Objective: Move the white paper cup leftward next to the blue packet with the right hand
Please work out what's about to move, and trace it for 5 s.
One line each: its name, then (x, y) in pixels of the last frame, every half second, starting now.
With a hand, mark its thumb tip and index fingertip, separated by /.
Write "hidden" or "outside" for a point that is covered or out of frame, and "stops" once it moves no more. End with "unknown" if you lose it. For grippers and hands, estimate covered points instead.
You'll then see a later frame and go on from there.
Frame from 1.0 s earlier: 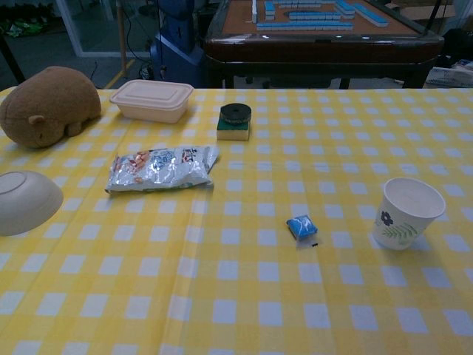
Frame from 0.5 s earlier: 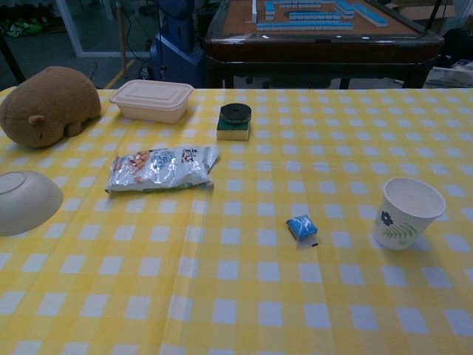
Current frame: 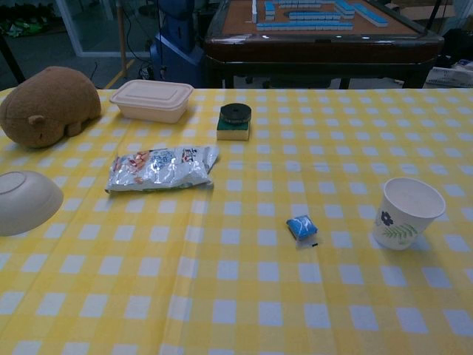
white paper cup with floral print: (407, 213) (407, 213) (407, 213) (407, 213) (410, 207) (404, 168) (384, 163) (373, 175) (365, 180) (358, 174) (354, 172)
right robot hand: outside (472, 194)/(432, 132) (449, 226)/(380, 158) (426, 231)/(377, 185) (419, 220)/(400, 189) (416, 174)/(408, 146) (399, 163)/(386, 139) (393, 161)/(363, 133) (413, 160)/(369, 121) (424, 158)/(380, 114) (376, 181)/(341, 142)

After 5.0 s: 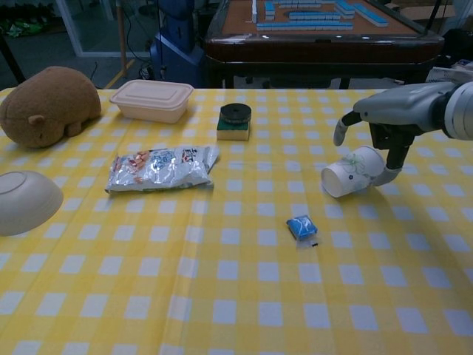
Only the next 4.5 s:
white paper cup with floral print: (354, 172) (354, 172) (354, 171) (351, 168) (328, 157) (310, 182) (306, 207) (300, 209) (300, 215) (302, 217)
right robot hand: (372, 183)/(338, 144) (362, 187)/(331, 154) (353, 190)/(328, 163) (344, 186)/(328, 160) (319, 167)/(308, 134) (311, 184)/(296, 149) (311, 209)/(292, 174) (304, 210)/(285, 178) (311, 216)/(282, 183) (335, 215)/(287, 160)

